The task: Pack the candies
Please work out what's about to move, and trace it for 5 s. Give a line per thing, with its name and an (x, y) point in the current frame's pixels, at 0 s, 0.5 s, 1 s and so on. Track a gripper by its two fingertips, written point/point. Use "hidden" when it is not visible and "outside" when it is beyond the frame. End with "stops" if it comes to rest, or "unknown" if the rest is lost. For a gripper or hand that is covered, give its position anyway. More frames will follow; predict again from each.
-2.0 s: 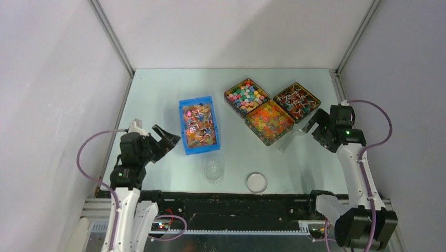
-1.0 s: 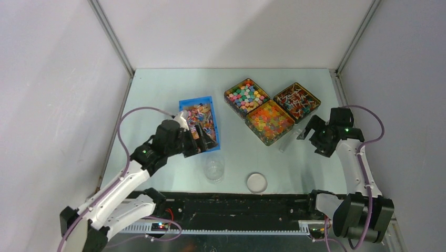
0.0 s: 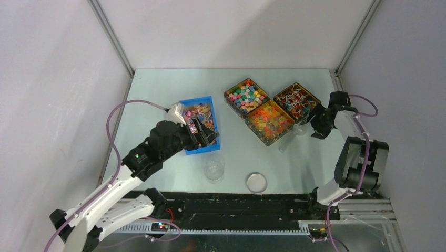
clear plastic scoop: (293, 137) (293, 138) (291, 132) (280, 122) (248, 149) (244, 155) (238, 156) (229, 158) (214, 151) (208, 155) (208, 155)
robot's left gripper: (202, 137)/(218, 133) (202, 139)/(218, 135) (200, 140)/(215, 137) (202, 143)/(218, 139) (224, 151)/(238, 148) (227, 151)/(236, 148) (231, 150)/(232, 150) (221, 151)/(221, 151) (202, 149)/(202, 149) (197, 154)/(197, 154) (199, 155)/(199, 155)
robot's right gripper: (301, 125)/(312, 135) (302, 131)/(307, 135) (306, 134)/(306, 134) (283, 120)/(283, 120) (252, 146)/(252, 146) (248, 151)/(248, 151) (245, 150)/(245, 150) (238, 148)/(255, 144) (230, 159)/(249, 146) (219, 177)/(232, 160) (222, 176)/(229, 164)

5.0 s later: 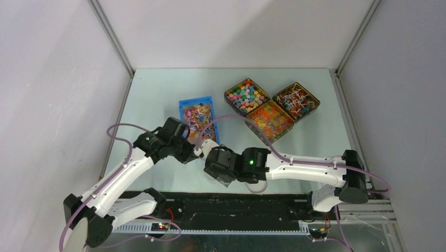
clear plastic scoop: (208, 155) (208, 157) (217, 144) (236, 141) (243, 139) (246, 140) (249, 143) (248, 146) stops
blue bin of mixed candies: (199, 125) (199, 125) (199, 125) (199, 125) (199, 125) (199, 125) (212, 123) (228, 124) (233, 127) (236, 129) (238, 131)
robot's left gripper: (199, 155)/(199, 155) (199, 157)/(199, 157) (201, 155)/(212, 144) (183, 141)/(197, 134) (174, 142)/(186, 139) (185, 139)/(186, 139) (198, 137)/(200, 136) (215, 139)/(217, 139) (221, 142)/(222, 142) (225, 145)/(226, 145) (226, 146)/(227, 146)
robot's right gripper: (222, 175)/(230, 163) (225, 170)/(228, 166) (230, 163)/(233, 159) (246, 156)/(250, 154) (253, 155)/(257, 153) (256, 156)/(260, 154) (257, 159)/(261, 157) (259, 162)/(263, 160) (256, 161)/(260, 159) (259, 166)/(264, 164) (257, 161)/(262, 159)

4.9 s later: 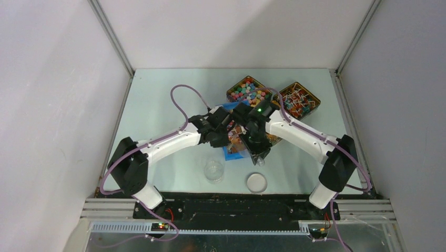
clear plastic scoop: (246, 147) (245, 145) (243, 145) (243, 142) (245, 143) (247, 144) (249, 146) (253, 151) (252, 159) (245, 168) (237, 175)
robot's left gripper: (225, 146)/(227, 146) (226, 146)/(227, 146) (226, 146)/(228, 146) (226, 146)/(228, 146) (219, 154)/(229, 152) (211, 148)/(221, 144) (205, 151)/(218, 143) (202, 151)/(216, 144) (197, 158)/(211, 153) (191, 159)/(206, 154) (187, 160)/(202, 155)
robot's right gripper: (256, 162)/(261, 160) (257, 160)/(261, 158) (252, 160)/(256, 159) (250, 157)/(254, 156) (252, 157)/(256, 155) (256, 162)/(260, 159) (258, 162)/(262, 159) (265, 167)/(269, 165) (267, 178)/(271, 175) (264, 187)/(267, 183) (255, 193)/(258, 189)

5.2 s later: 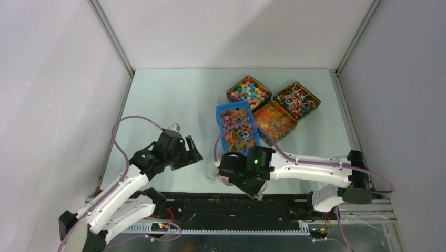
clear plastic scoop: (234, 178) (231, 182) (229, 181) (228, 178) (226, 178) (226, 178) (226, 178) (227, 178) (233, 172) (241, 163) (249, 152)
robot's left gripper: (187, 163)/(201, 157) (186, 164)/(201, 158) (186, 165)/(201, 160) (186, 166)/(200, 160) (186, 166)/(200, 160) (186, 166)/(200, 160) (185, 167)/(200, 162) (185, 167)/(200, 162) (186, 167)/(200, 162) (190, 161)/(205, 156) (198, 150)/(213, 146)
robot's right gripper: (252, 195)/(255, 190) (249, 196)/(252, 192) (248, 194)/(251, 190) (248, 193)/(251, 190) (247, 193)/(250, 189) (246, 194)/(250, 190) (245, 193)/(249, 190) (245, 193)/(249, 190) (247, 188)/(251, 185) (257, 179)/(260, 176) (263, 168)/(267, 165)

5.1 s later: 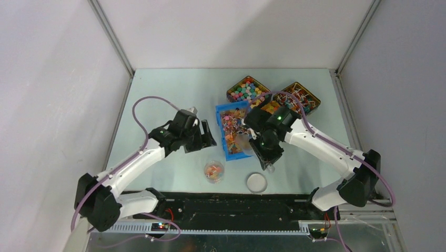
clear plastic scoop: (251, 150) (252, 154) (248, 151) (245, 146) (241, 142) (240, 139) (239, 140) (241, 141) (246, 143) (248, 149) (248, 153)
robot's left gripper: (201, 148)/(216, 144) (214, 141)/(229, 138) (217, 143)/(229, 141) (217, 143)/(228, 142) (220, 142)/(228, 141) (223, 142)/(228, 141) (220, 141)/(231, 139) (207, 136)/(219, 132) (204, 139)/(217, 135) (202, 142)/(215, 138) (198, 145)/(212, 140)
robot's right gripper: (265, 167)/(269, 165) (266, 172)/(270, 169) (260, 168)/(265, 166) (255, 163)/(259, 161) (250, 158)/(254, 157) (247, 156)/(251, 155) (246, 158)/(250, 156) (246, 156)/(250, 154) (253, 160)/(257, 159) (258, 168)/(262, 166) (261, 176)/(265, 173)

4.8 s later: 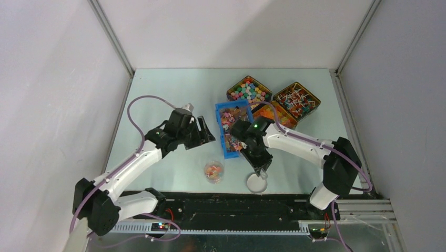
clear plastic scoop: (248, 152) (248, 153) (249, 154) (250, 157) (249, 165) (245, 172) (243, 177) (237, 181) (233, 182) (232, 181) (229, 180)
robot's left gripper: (201, 143)/(214, 139) (196, 148)/(210, 143) (194, 150)/(210, 145) (194, 153)/(209, 147) (195, 154)/(209, 147) (189, 155)/(204, 148) (186, 156)/(201, 149) (185, 156)/(201, 148) (185, 158)/(200, 151) stops
robot's right gripper: (260, 174)/(264, 171) (262, 175)/(266, 172) (263, 175)/(267, 172) (265, 177)/(269, 174) (266, 184)/(269, 181) (264, 190)/(268, 186) (263, 195)/(267, 191) (260, 199)/(263, 194) (257, 198)/(259, 193) stops

